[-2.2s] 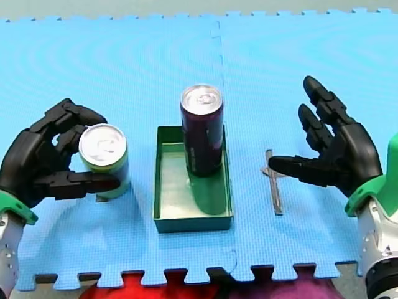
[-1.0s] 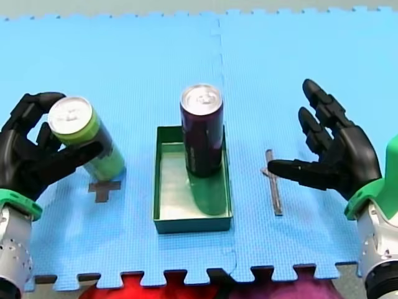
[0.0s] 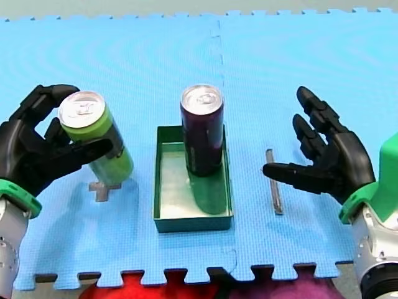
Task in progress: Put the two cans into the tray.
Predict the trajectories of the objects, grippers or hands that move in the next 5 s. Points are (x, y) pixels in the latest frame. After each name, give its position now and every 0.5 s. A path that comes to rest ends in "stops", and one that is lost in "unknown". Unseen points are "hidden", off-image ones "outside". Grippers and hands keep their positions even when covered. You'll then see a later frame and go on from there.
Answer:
green can: (96, 138) (103, 126) (111, 115) (131, 114) (145, 116) (157, 125) (168, 136) (173, 150) (173, 157) (171, 165) (170, 164)
robot's left hand: (96, 122) (103, 108) (109, 102) (137, 106) (151, 108) (164, 113) (176, 130) (181, 143) (180, 149) (178, 157) (177, 157)

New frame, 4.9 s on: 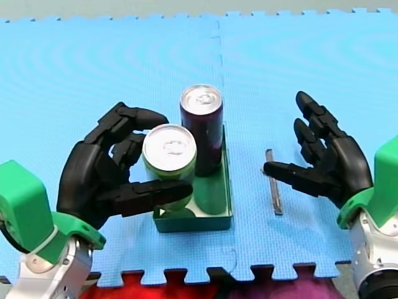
green can: (170, 166) (171, 154) (173, 157) (175, 170) (175, 177) (174, 178) (172, 180) (173, 179) (175, 177) stops
robot's left hand: (177, 157) (180, 142) (182, 150) (183, 160) (182, 168) (180, 171) (179, 170) (178, 169) (177, 161) (162, 151) (159, 149)
robot's right hand: (283, 139) (280, 139) (279, 138) (282, 134) (284, 132) (283, 131) (283, 131) (283, 133) (283, 132) stops

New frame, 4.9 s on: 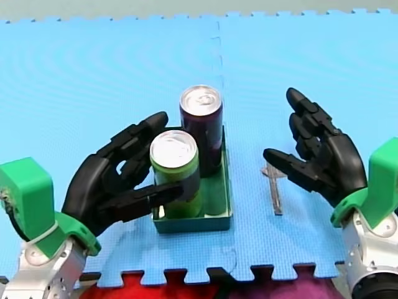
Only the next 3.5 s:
robot's left hand: (161, 148) (153, 160) (133, 161) (75, 166) (60, 156) (39, 152) (55, 151) (69, 152)
robot's right hand: (285, 130) (284, 130) (286, 130) (287, 133) (284, 134) (284, 140) (277, 144) (271, 148)

